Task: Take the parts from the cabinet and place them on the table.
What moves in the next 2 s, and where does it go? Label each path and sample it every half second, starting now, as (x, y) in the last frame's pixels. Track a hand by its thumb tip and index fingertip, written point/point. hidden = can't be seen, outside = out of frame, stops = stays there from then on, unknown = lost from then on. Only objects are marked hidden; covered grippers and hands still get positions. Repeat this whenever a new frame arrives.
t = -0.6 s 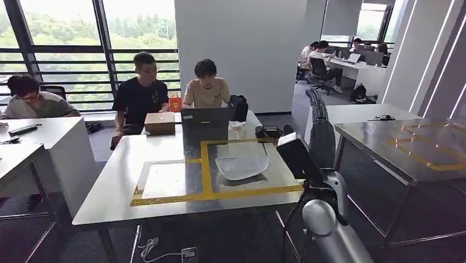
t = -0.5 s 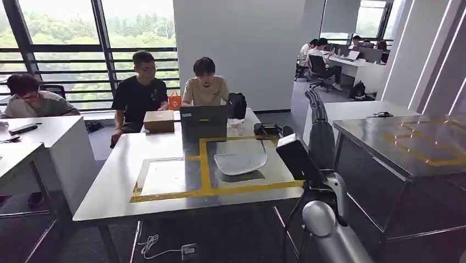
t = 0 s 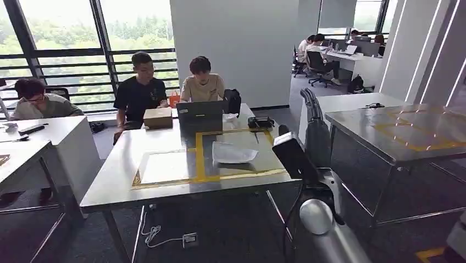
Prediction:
translucent white plastic part: (234, 153) (233, 145) (229, 137) stops
right robot hand: (282, 126)/(301, 91) (282, 128)/(300, 92) (282, 129)/(299, 94) (281, 144)/(299, 118) (314, 240)/(331, 226)

